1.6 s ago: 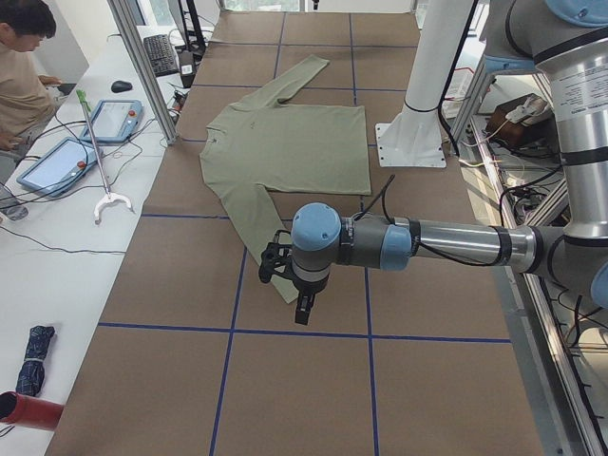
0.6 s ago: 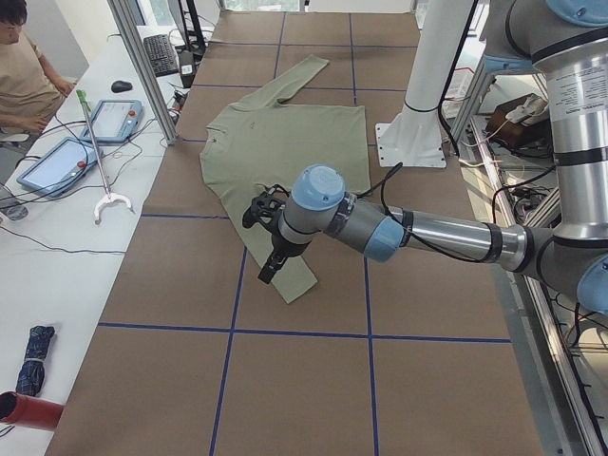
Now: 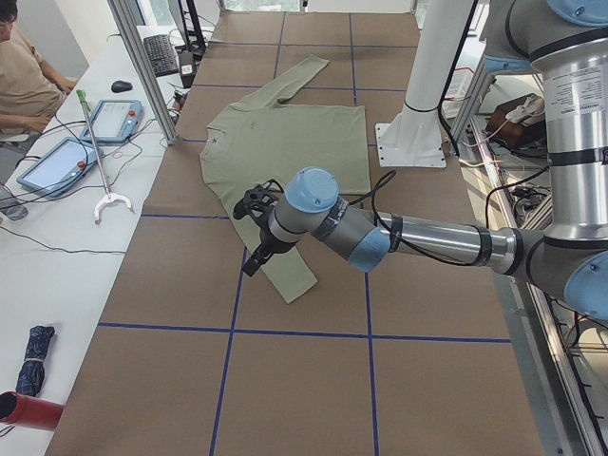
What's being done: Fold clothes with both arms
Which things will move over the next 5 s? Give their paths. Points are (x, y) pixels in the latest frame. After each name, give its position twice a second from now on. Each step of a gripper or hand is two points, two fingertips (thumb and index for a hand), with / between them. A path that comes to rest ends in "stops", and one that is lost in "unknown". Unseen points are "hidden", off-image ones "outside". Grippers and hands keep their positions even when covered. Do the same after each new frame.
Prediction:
hand on the right: (68, 93)/(75, 88) (72, 88)/(78, 84) (75, 83)/(81, 80) (76, 82)/(82, 79) (76, 82)/(82, 79) (75, 82)/(81, 80) (75, 83)/(81, 80) (75, 85)/(82, 83) (77, 90)/(86, 89) (78, 94)/(90, 94) (78, 94)/(90, 95)
robot's left gripper: (250, 270)/(273, 246) (254, 271)/(277, 247) (254, 272)/(277, 247) (255, 272)/(277, 247) (255, 272)/(277, 248) (255, 273)/(277, 248) (255, 273)/(278, 248) (256, 274)/(278, 249) (256, 277)/(278, 252) (257, 281)/(279, 255) (258, 288)/(280, 261)
robot's right gripper: (305, 11)/(303, 5) (306, 32)/(307, 26) (309, 50)/(310, 45) (312, 57)/(313, 52) (312, 60)/(312, 55) (311, 59)/(311, 58) (310, 55)/(310, 55) (300, 51)/(300, 50) (272, 53)/(273, 53) (244, 79)/(245, 79) (248, 119)/(248, 118)

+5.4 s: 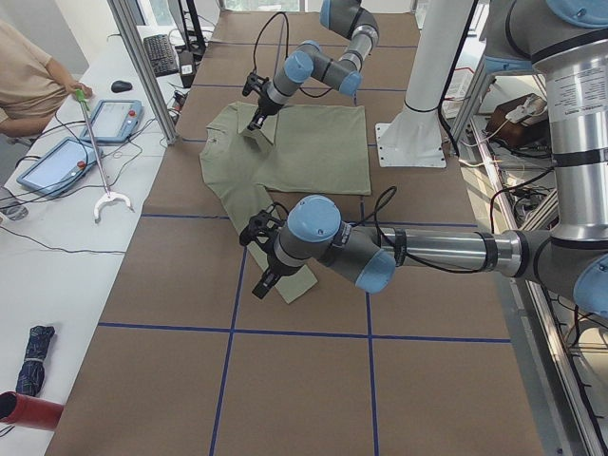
reacher tool with green handle: (98, 158) (98, 157) (98, 157) (98, 156) (99, 154) (100, 152) (102, 150) (107, 145) (112, 141) stops
robot's left gripper: (260, 290)/(281, 264) (260, 290)/(281, 264) (246, 277)/(269, 252) (243, 261)/(269, 239) (269, 268)/(290, 247) (288, 274)/(306, 256) (302, 279)/(321, 263) (307, 285)/(321, 273) (307, 286)/(319, 275) (308, 285)/(318, 277) (312, 280)/(313, 279)
robot's right gripper: (250, 128)/(250, 128) (244, 134)/(245, 130) (233, 128)/(242, 115) (228, 83)/(237, 70) (251, 42)/(252, 32) (271, 23)/(268, 14) (278, 20)/(275, 11) stops

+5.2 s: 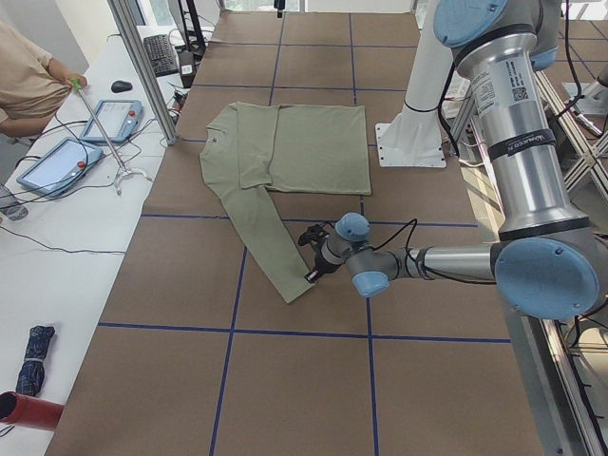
olive green long-sleeve shirt: (276, 164) (276, 163) (278, 158) (280, 153) stops
hand on the right: (73, 85)/(85, 86) (79, 82)/(91, 85) (83, 81)/(94, 82) (88, 79)/(97, 78) (89, 81)/(97, 78) (89, 84)/(97, 80) stops
robot's left gripper: (311, 279)/(312, 279) (300, 250)/(300, 250) (255, 196)/(256, 195) (232, 124)/(232, 124) (250, 90)/(250, 89) (270, 101)/(271, 99) (278, 105)/(290, 94) (267, 116)/(280, 102) (245, 141)/(264, 131) (245, 157)/(265, 144) (246, 161)/(267, 148)
robot's right gripper: (280, 19)/(276, 11) (281, 20)/(278, 11) (281, 20)/(278, 11) (280, 19)/(278, 10) (280, 18)/(277, 9) (280, 17)/(277, 8) (280, 19)/(277, 10) (275, 37)/(273, 28) (260, 79)/(262, 66) (254, 119)/(256, 105) (260, 138)/(261, 125)

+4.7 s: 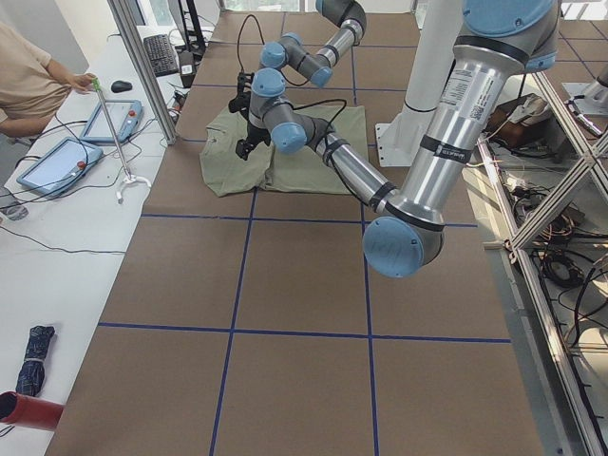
hand on the right: (87, 88)/(96, 82) (87, 88)/(96, 81) (87, 88)/(96, 81) (67, 72)/(72, 65) (17, 37)/(16, 29) outside outside outside outside outside outside
robot's left gripper: (246, 160)/(267, 147) (246, 162)/(267, 149) (247, 163)/(267, 149) (247, 163)/(267, 150) (247, 163)/(267, 150) (247, 162)/(267, 149) (247, 161)/(268, 148) (248, 160)/(267, 145) (268, 162)/(281, 143) (311, 175)/(316, 154) (348, 185)/(347, 169)
robot's right gripper: (258, 130)/(259, 116) (262, 140)/(262, 128) (267, 143)/(266, 132) (267, 141)/(266, 134) (264, 133)/(264, 132) (259, 110)/(259, 110) (256, 101)/(255, 100) (257, 108)/(255, 97) (283, 96)/(284, 85) (325, 91)/(329, 83) (342, 90)/(346, 83)

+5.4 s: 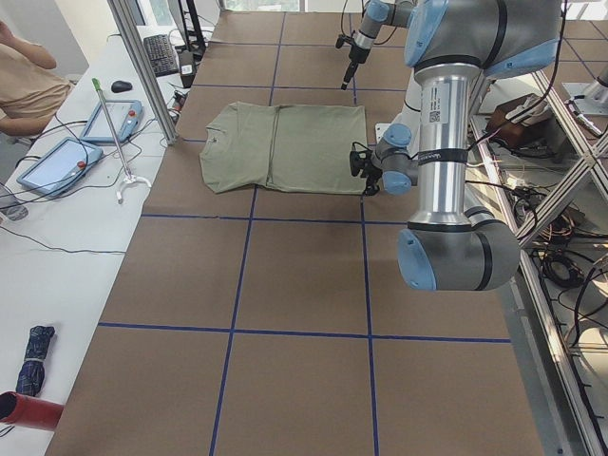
hand on the right: (2, 27)/(0, 19) (4, 30)/(2, 22) (7, 33)/(4, 24) (11, 37)/(9, 29) (24, 48)/(25, 41) outside outside outside outside outside outside
robot's left gripper: (363, 193)/(361, 178) (365, 195)/(364, 181) (366, 196)/(365, 184) (366, 194)/(365, 186) (366, 190)/(366, 189) (366, 171)/(365, 170) (361, 154)/(361, 153) stops
robot's right gripper: (343, 90)/(347, 83) (343, 90)/(347, 83) (343, 91)/(347, 84) (343, 91)/(347, 84) (342, 94)/(346, 87) (342, 95)/(346, 88) (352, 100)/(357, 94) (357, 105)/(361, 99) (357, 108)/(362, 102) (359, 110)/(362, 105) (360, 110)/(362, 107)

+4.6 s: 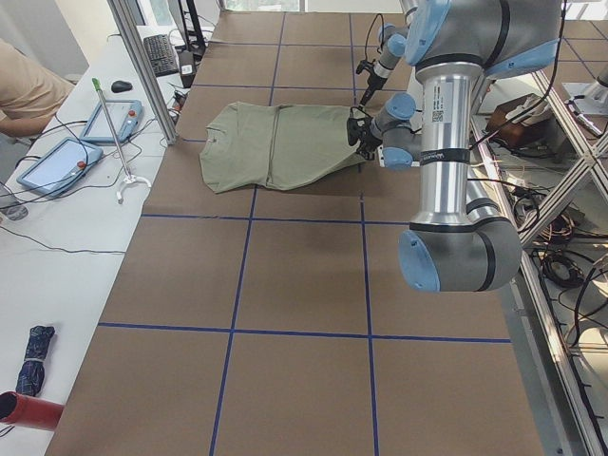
robot's left gripper: (358, 152)/(358, 152) (358, 153)/(358, 152) (359, 155)/(359, 154) (373, 134)/(373, 134) (365, 123)/(365, 123) (304, 132)/(304, 132) (265, 142)/(265, 141) (241, 160)/(241, 160) (229, 169)/(229, 169) (228, 173)/(228, 171) (235, 177)/(241, 164)
robot's right gripper: (359, 110)/(362, 106) (360, 110)/(361, 108) (358, 102)/(358, 101) (366, 72)/(366, 71) (357, 59)/(357, 58) (319, 66)/(320, 65) (279, 76)/(280, 75) (257, 87)/(257, 87) (249, 89)/(249, 88) (250, 95)/(251, 93) (248, 97)/(252, 86)

